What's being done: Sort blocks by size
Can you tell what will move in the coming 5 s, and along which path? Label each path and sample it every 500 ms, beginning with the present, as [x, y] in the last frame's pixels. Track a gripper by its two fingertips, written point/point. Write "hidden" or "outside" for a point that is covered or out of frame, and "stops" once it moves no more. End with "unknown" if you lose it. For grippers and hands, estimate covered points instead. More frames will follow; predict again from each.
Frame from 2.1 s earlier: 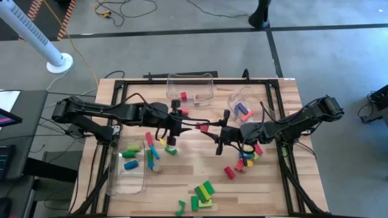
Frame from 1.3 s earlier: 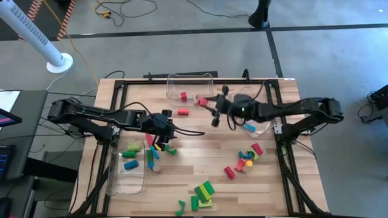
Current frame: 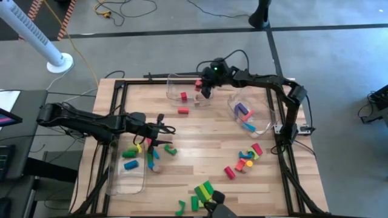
red arch block: [198, 85] [200, 91] [201, 95] stops
robot's left gripper: [175, 135]/[173, 142] [175, 135]/[173, 143] [175, 135]/[173, 143] [175, 135]/[173, 143] [175, 135]/[173, 142] [175, 134]/[173, 142] [175, 136]/[173, 143] [174, 145]/[171, 152] [174, 148]/[171, 156] [181, 157]/[177, 165] [185, 161]/[181, 169]
robot's right gripper: [196, 87]/[198, 83] [198, 90]/[201, 86] [199, 92]/[202, 86] [197, 90]/[200, 84] [200, 97]/[201, 89] [218, 135]/[215, 125] [223, 167]/[219, 157] [222, 184]/[218, 173] [223, 188]/[220, 178] [224, 191]/[222, 180] [226, 191]/[224, 180]

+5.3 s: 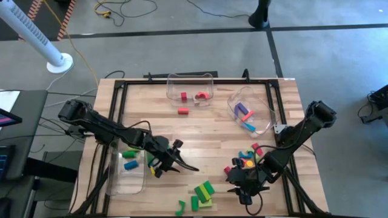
long green block: [200, 194] [200, 194] [200, 194] [200, 194] [200, 194] [200, 194] [200, 194] [202, 195] [202, 195] [202, 192] [200, 182]
long lime block: [205, 192] [205, 192] [205, 192] [205, 192] [205, 192] [205, 192] [206, 190] [210, 183] [212, 180] stops
flat green block: [209, 188] [209, 188] [209, 188] [209, 188] [209, 188] [209, 188] [210, 187] [217, 182] stops
green cylinder: [195, 203] [195, 203] [195, 203] [195, 203] [195, 203] [195, 203] [194, 203] [194, 198] [194, 196] stops
robot's left gripper: [185, 164]/[180, 171] [187, 164]/[182, 171] [195, 161]/[190, 168] [196, 160]/[191, 167] [194, 168]/[189, 174] [194, 184]/[188, 189] [200, 188]/[193, 192] [202, 188]/[196, 193] [201, 187]/[197, 190] [201, 185]/[197, 187] [198, 174]/[195, 177]
robot's right gripper: [228, 192]/[226, 181] [228, 192]/[226, 181] [219, 187]/[216, 176] [219, 187]/[217, 175] [221, 188]/[219, 177] [222, 191]/[220, 180] [221, 190]/[220, 179] [221, 191]/[219, 180] [221, 191]/[219, 180] [221, 191]/[219, 180] [221, 187]/[220, 176]

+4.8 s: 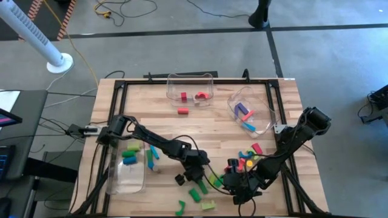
long green block: [202, 187] [198, 174] [192, 166] [188, 160] [186, 156] [189, 154] [193, 152] [195, 154] [198, 156] [206, 155] [219, 148]
robot's left gripper: [200, 178]/[197, 181] [196, 168]/[193, 171] [190, 157]/[187, 160] [184, 153]/[181, 156] [184, 148]/[180, 151] [186, 148]/[182, 151] [190, 147]/[186, 150] [190, 148]/[186, 151] [190, 148]/[185, 152] [183, 133]/[178, 141] [170, 132]/[166, 140]
robot's right gripper: [222, 189]/[221, 178] [220, 185]/[219, 174] [217, 181]/[216, 171] [206, 174]/[204, 164] [199, 167]/[198, 160] [195, 165]/[193, 155] [192, 161]/[191, 151] [191, 157]/[190, 153] [191, 158]/[191, 154] [203, 157]/[203, 153] [216, 146]/[216, 142]

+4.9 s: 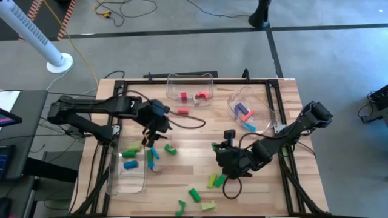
long green block: [219, 148] hidden hidden hidden hidden hidden hidden hidden [255, 121] stops
robot's left gripper: [172, 130]/[168, 138] [166, 132]/[163, 140] [165, 138]/[162, 146] [166, 138]/[163, 147] [165, 141]/[162, 150] [167, 143]/[164, 151] stops
robot's right gripper: [213, 149]/[214, 145] [220, 137]/[221, 133] [234, 118]/[236, 114] [243, 107]/[246, 103] [245, 108]/[248, 105] [247, 113]/[250, 111] [250, 116]/[252, 114] [242, 113]/[247, 108] [236, 109]/[241, 103] [230, 124]/[233, 116] [228, 142]/[228, 132]

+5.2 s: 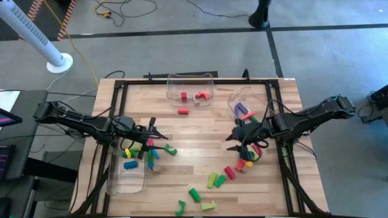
robot's left gripper: [168, 140]/[165, 148] [168, 139]/[165, 148] [175, 142]/[172, 151] [179, 144]/[177, 152] stops
robot's right gripper: [227, 150]/[226, 140] [228, 165]/[227, 155] [227, 176]/[225, 166] [222, 181]/[220, 171] [224, 183]/[221, 174] [223, 182]/[221, 174] [222, 184]/[220, 178] [221, 186]/[220, 182] [221, 185]/[220, 182] [223, 186]/[221, 179] [227, 185]/[225, 176]

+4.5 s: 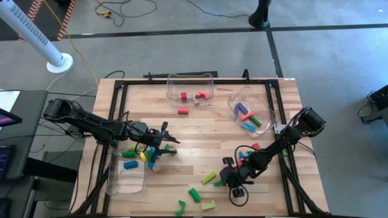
red cylinder: hidden hidden hidden hidden hidden hidden hidden hidden [221, 165] [214, 163] [206, 160]
robot's right gripper: [223, 186]/[221, 179] [227, 185]/[225, 176] [233, 180]/[230, 172] [236, 179]/[230, 171] [233, 176]/[228, 169] [233, 174]/[230, 168] [228, 172]/[225, 166] [227, 171]/[225, 165] [224, 169]/[222, 162] [215, 165]/[213, 158] [200, 161]/[199, 154]

